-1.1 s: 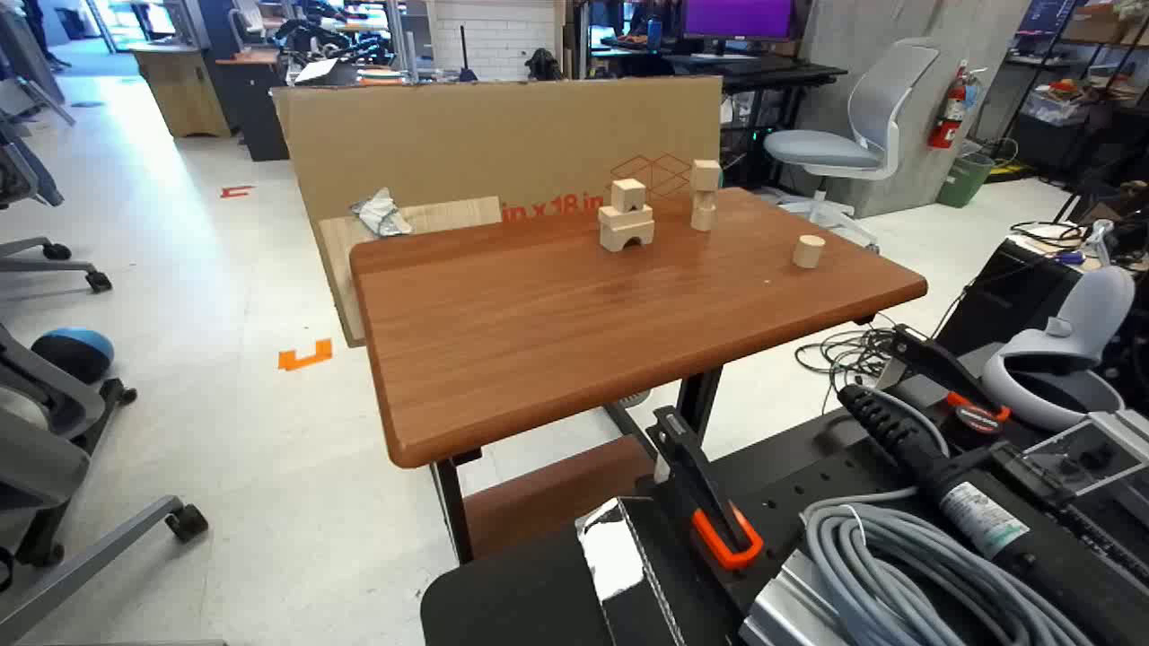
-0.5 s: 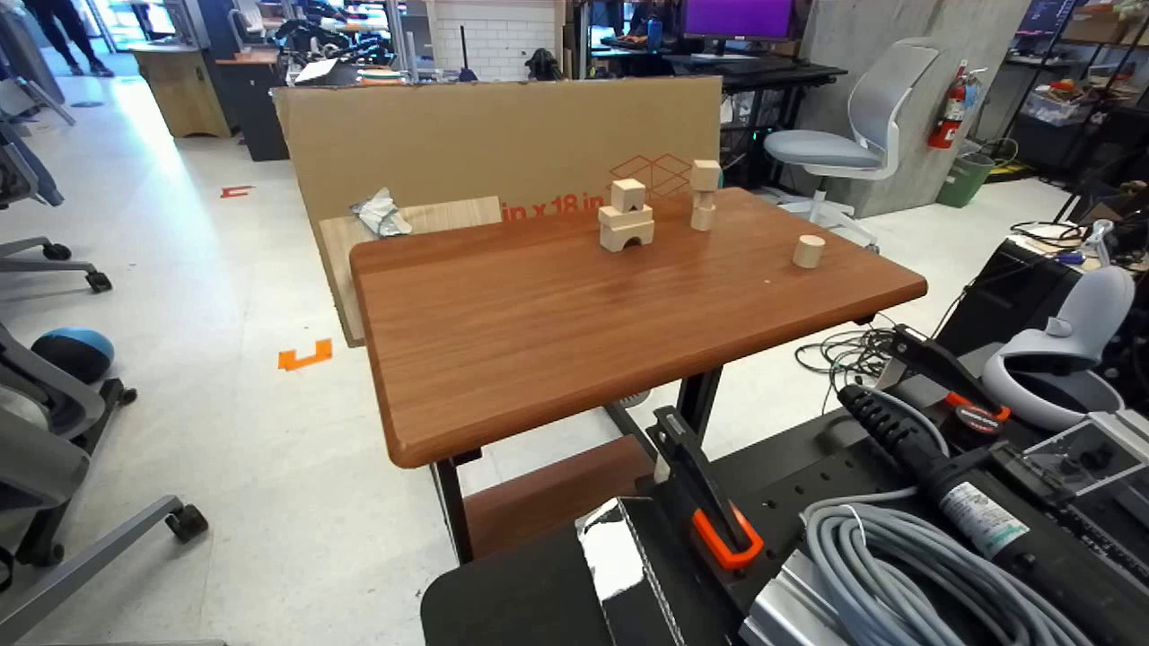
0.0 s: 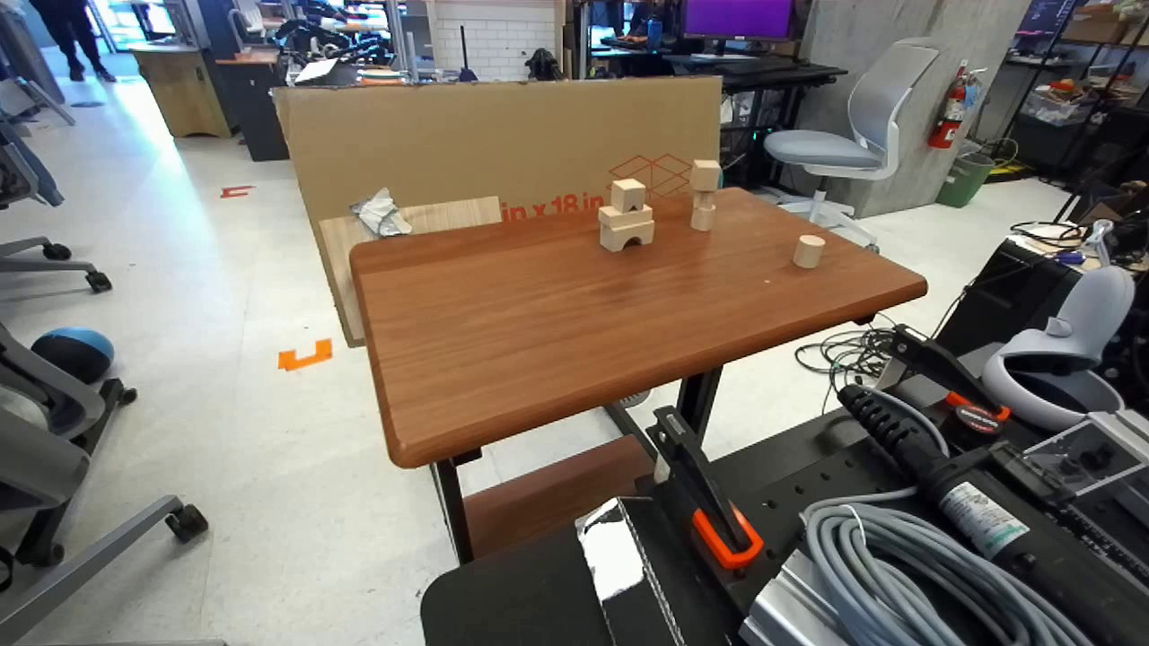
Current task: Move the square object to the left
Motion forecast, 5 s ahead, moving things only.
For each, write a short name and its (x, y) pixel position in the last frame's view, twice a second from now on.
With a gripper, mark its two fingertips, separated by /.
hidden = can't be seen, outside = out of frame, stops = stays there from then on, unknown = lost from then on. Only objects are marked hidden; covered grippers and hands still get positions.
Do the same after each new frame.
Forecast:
wooden cube: (706, 176) (706, 176) (706, 176) (706, 176) (706, 176) (706, 176) (706, 176) (706, 176) (705, 176) (699, 170) (680, 150)
gripper: outside outside outside outside (787, 31)/(708, 7) (771, 105)/(699, 91) (754, 142)/(687, 132) (742, 163)/(677, 157) (728, 171)/(677, 168) (711, 170)/(688, 168) (698, 134)/(674, 132)

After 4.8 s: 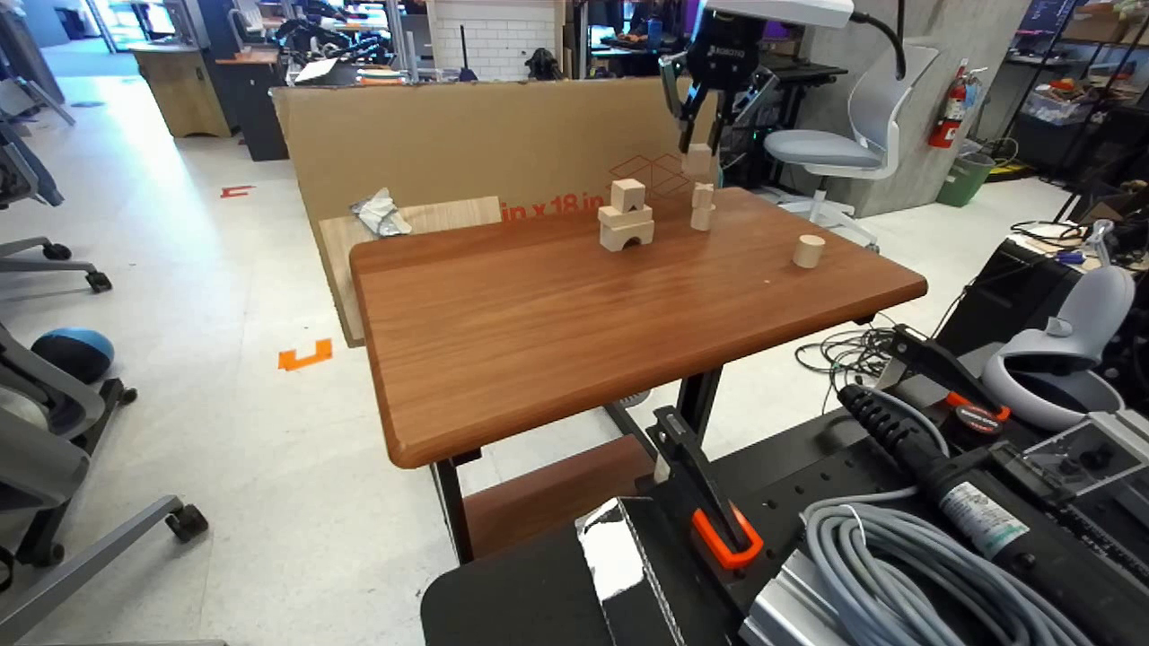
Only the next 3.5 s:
wooden cube: (697, 160) (656, 134) (614, 138) (609, 145) (621, 169) (626, 172) stops
gripper: (708, 155)/(685, 153) (670, 128)/(646, 126) (624, 134)/(599, 131) (620, 141)/(596, 138) (634, 165)/(610, 164) (638, 166)/(615, 165) (653, 164)/(615, 162) (666, 133)/(598, 128)

